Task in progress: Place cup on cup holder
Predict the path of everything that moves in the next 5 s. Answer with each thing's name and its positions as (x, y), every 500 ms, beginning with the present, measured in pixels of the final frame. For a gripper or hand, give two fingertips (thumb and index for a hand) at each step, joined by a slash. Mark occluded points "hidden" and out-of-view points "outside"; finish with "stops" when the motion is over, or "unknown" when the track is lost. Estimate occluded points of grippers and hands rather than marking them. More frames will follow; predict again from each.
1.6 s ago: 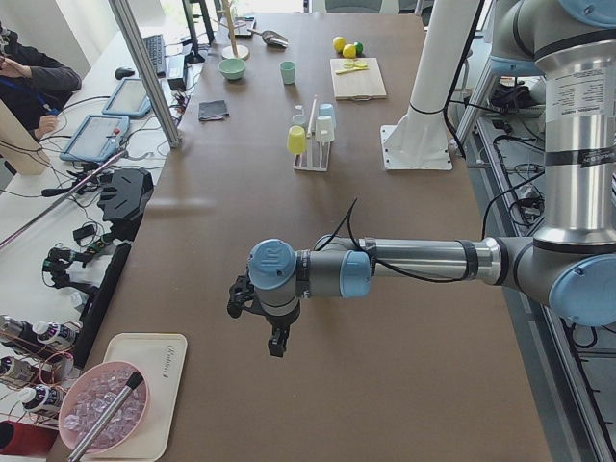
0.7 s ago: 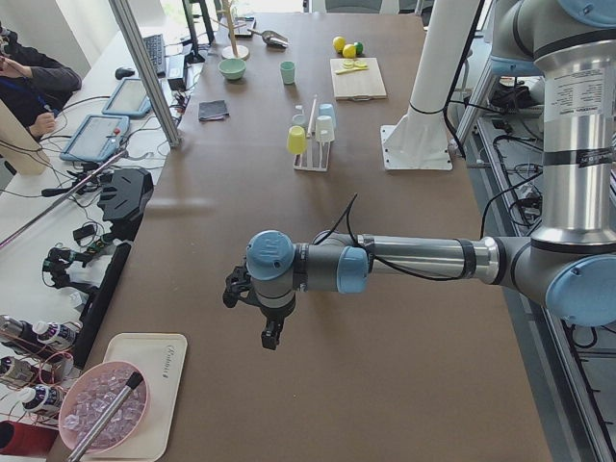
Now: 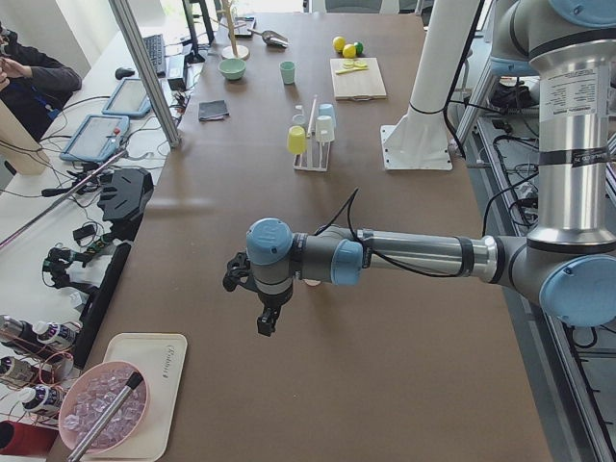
hand on the left: (4, 73)/(9, 78) (6, 72)/(14, 78) (9, 71)/(19, 77) (12, 70)/(24, 77) (15, 72)/(29, 78) (18, 75)/(31, 80) (15, 80)/(27, 86) (12, 86)/(24, 92) (13, 85)/(26, 90) stops
hand on the right: (9, 61)/(1, 61) (10, 64)/(3, 66) (12, 68)/(4, 71) (13, 72)/(6, 76) (18, 73)/(9, 77) (20, 75)/(10, 79) (17, 80)/(7, 86) stops
robot's left gripper: (271, 329)/(285, 297) (267, 317)/(283, 287) (262, 306)/(280, 278) (259, 287)/(279, 262) (261, 273)/(282, 251) (258, 257)/(280, 239) (265, 249)/(290, 236) (282, 242)/(308, 232) (298, 245)/(325, 237) (294, 247)/(322, 241) (290, 251)/(318, 248)
robot's right gripper: (307, 8)/(310, 1) (306, 8)/(309, 1) (307, 9)/(309, 2) (303, 20)/(304, 12) (294, 30)/(294, 22) (289, 42)/(287, 34) (281, 52)/(278, 44) (279, 61)/(274, 52) (281, 65)/(274, 54) (283, 69)/(276, 58) (284, 73)/(275, 63)

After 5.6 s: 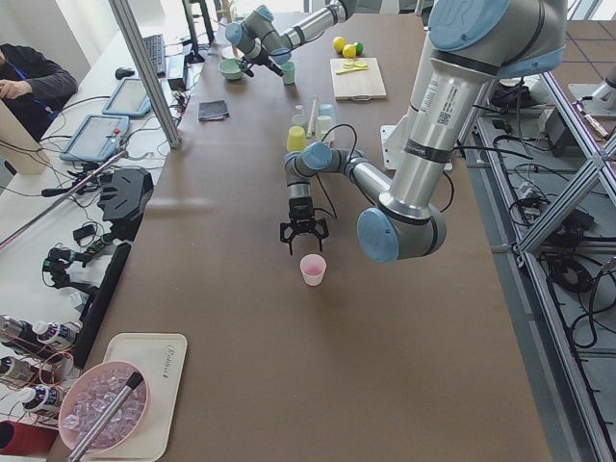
pink cup: (313, 269) (312, 270) (312, 271) (312, 272) (312, 274) (310, 273) (302, 263) (286, 242) (270, 221) (257, 205) (254, 199)
robot's left gripper: (293, 256)/(320, 253) (294, 261)/(321, 259) (295, 271)/(323, 268) (297, 281)/(325, 279) (298, 286)/(326, 283) (299, 287)/(324, 284) (293, 277)/(314, 276) (279, 264)/(301, 263) (256, 235)/(279, 237) (243, 210)/(265, 215) (239, 204)/(260, 209)
robot's right gripper: (284, 75)/(273, 67) (289, 80)/(277, 72) (293, 83)/(280, 76) (295, 81)/(281, 75) (297, 80)/(282, 75) (297, 77)/(282, 72) (298, 76)/(283, 71) stops

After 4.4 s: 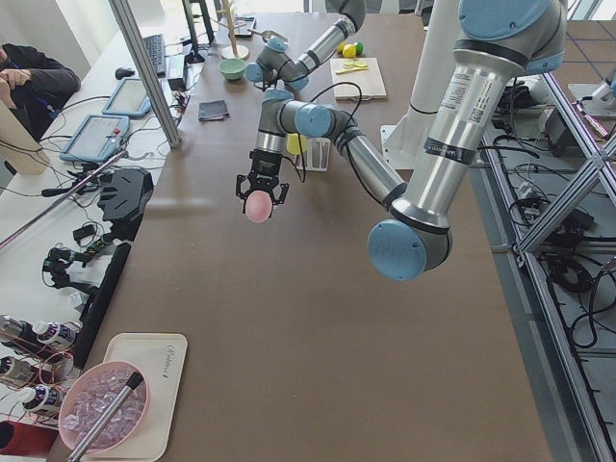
pink cup: (258, 206) (255, 201) (253, 195) (253, 190) (255, 181) (270, 162) (285, 143) (299, 127) (311, 117) (324, 107) (328, 110)
green cup: hidden hidden hidden hidden (258, 67) (254, 68) (250, 69) (252, 72) (264, 77) (275, 81) (283, 88)
hand on the left: (15, 72)/(28, 76) (16, 72)/(29, 76) (16, 72)/(28, 76) (13, 70)/(26, 75) (11, 69)/(23, 75) (8, 66)/(16, 71) (5, 63)/(9, 68) (3, 62)/(5, 66) outside outside (2, 55)/(6, 61)
robot's left gripper: (245, 214)/(268, 217) (239, 206)/(261, 211) (239, 201)/(260, 205) (235, 194)/(255, 199) (241, 182)/(260, 186) (258, 165)/(277, 167) (274, 143)/(293, 144) (293, 122)/(312, 123) (320, 105)/(340, 105) (321, 101)/(340, 102) (317, 107)/(334, 107)
robot's right gripper: (298, 73)/(284, 69) (297, 72)/(286, 69) (292, 67)/(282, 64) (281, 62)/(271, 58) (267, 70)/(256, 66) (257, 75)/(247, 70) (255, 74)/(244, 69) (260, 79)/(247, 74) (269, 71)/(255, 68) (284, 86)/(269, 84) (291, 92)/(276, 88)

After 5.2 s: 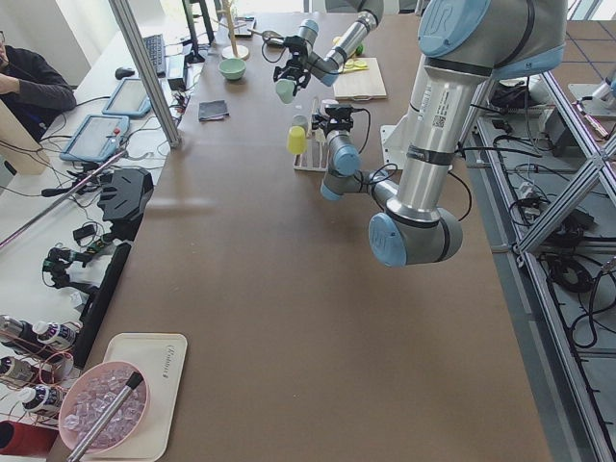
pink cup: (328, 113) (327, 116) (326, 119) (325, 121) (324, 123) (323, 126) (321, 136) stops
green cup: (286, 90) (289, 94) (292, 98) (294, 99) (295, 100) (296, 101) (296, 109) stops
hand on the left: (2, 55)/(6, 61) (2, 55)/(7, 62) (3, 56)/(8, 62) (3, 56)/(8, 63) (3, 56)/(8, 63) (3, 56)/(8, 63) (3, 56)/(8, 63) (5, 59)/(12, 66) (8, 63)/(19, 71) (8, 65)/(19, 71) (6, 63)/(14, 68)
hand on the right: (7, 78)/(0, 85) (7, 78)/(0, 85) (8, 78)/(0, 85) (8, 78)/(0, 84) (8, 77)/(0, 84) (8, 77)/(0, 84) (8, 76)/(0, 83) (8, 74)/(0, 81) (8, 72)/(1, 77) (10, 68)/(2, 73) (13, 63)/(3, 67)
robot's left gripper: (318, 111)/(336, 111) (318, 117)/(335, 117) (315, 115)/(332, 114) (314, 117)/(331, 116) (312, 118)/(334, 116) (312, 114)/(335, 112) (313, 124)/(337, 122) (310, 145)/(333, 143) (294, 164)/(316, 161) (281, 196)/(303, 191) (267, 215)/(287, 208)
robot's right gripper: (293, 94)/(278, 91) (296, 96)/(280, 93) (299, 101)/(284, 99) (303, 105)/(288, 102) (304, 103)/(289, 101) (305, 103)/(289, 101) (306, 100)/(287, 98) (307, 96)/(286, 94) (309, 82)/(288, 81) (301, 69)/(284, 66) (298, 55)/(288, 50)

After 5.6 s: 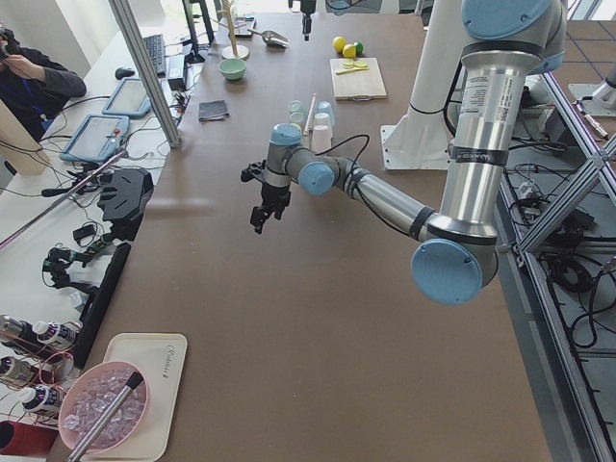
hand on the left: (3, 61)/(8, 64) (5, 62)/(12, 67) (7, 62)/(16, 69) stops
robot's left gripper: (258, 233)/(276, 220) (261, 258)/(270, 234) (283, 309)/(281, 276) (303, 340)/(307, 304) (300, 346)/(306, 310) (296, 346)/(302, 310) stops
robot's right gripper: (308, 42)/(306, 35) (317, 35)/(318, 27) (319, 24)/(323, 16) (321, 13)/(325, 5) (321, 9)/(326, 1) (324, 5)/outside (323, 4)/outside (320, 5)/outside stops

